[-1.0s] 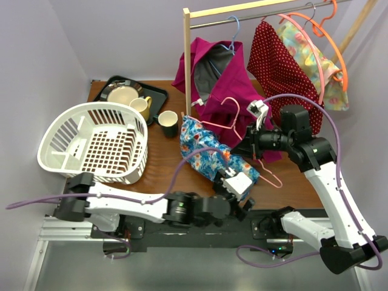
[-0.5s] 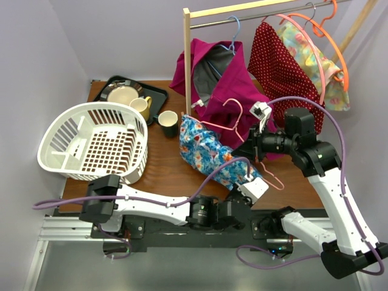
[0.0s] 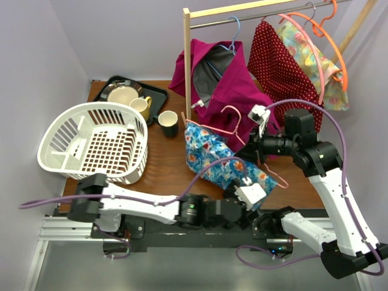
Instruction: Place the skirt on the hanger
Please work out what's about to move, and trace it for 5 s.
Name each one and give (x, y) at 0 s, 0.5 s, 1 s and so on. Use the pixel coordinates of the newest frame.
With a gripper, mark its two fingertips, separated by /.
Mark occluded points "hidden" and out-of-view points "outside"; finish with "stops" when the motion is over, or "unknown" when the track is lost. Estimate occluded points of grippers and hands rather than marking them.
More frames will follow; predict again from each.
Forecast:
blue floral skirt: (226, 162) (244, 167) (260, 159) (289, 135) (314, 133) (320, 124) (315, 114) (306, 121) (298, 128) (285, 129) (276, 99)
thin pink hanger: (235, 142) (254, 147) (278, 142) (327, 112) (346, 106) (354, 94) (348, 78) (330, 85) (312, 92) (291, 90) (279, 58)
magenta pleated skirt: (224, 98) (226, 98) (227, 98) (224, 100) (228, 100) (229, 100) (229, 100) (227, 102) (226, 105) (224, 106) (219, 106)
arched pink hanger: (304, 45) (304, 45) (304, 45) (304, 45) (304, 45) (304, 45) (304, 45) (303, 43) (302, 40) stops
pastel floral cloth: (315, 67) (315, 67) (315, 67) (315, 67) (315, 67) (315, 67) (315, 67) (312, 64) (310, 61) stops
robot's left gripper: (244, 193)/(257, 212) (181, 140)/(199, 162) (160, 139)/(181, 156) (154, 155)/(174, 170) stops
robot's right gripper: (235, 155)/(235, 155) (247, 170)/(247, 170) (283, 150)/(283, 149) (329, 123)/(330, 122) (349, 116)/(351, 116) (372, 103)/(373, 103) (351, 89)/(352, 88) (338, 85)/(339, 85) (335, 91)/(336, 91) (292, 99)/(292, 99) (284, 68)/(284, 68)

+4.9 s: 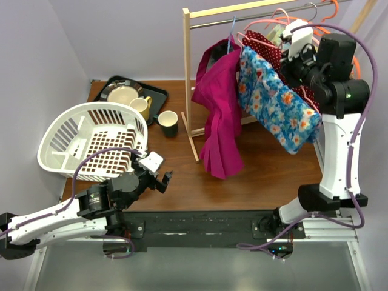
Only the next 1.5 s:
blue floral skirt: (276, 100) (271, 92) (264, 87) (258, 86)
thin pink hanger: (279, 59) (278, 50) (272, 50) (267, 53)
magenta pleated skirt: (219, 106) (218, 106) (221, 106) (228, 104)
arched pink hanger: (302, 38) (306, 41) (308, 43) (307, 44)
pastel floral cloth: (308, 59) hidden (318, 65) (319, 67)
robot's right gripper: (283, 70)/(284, 69) (280, 61)/(281, 60) (273, 60)/(274, 60) (267, 68)/(278, 64)

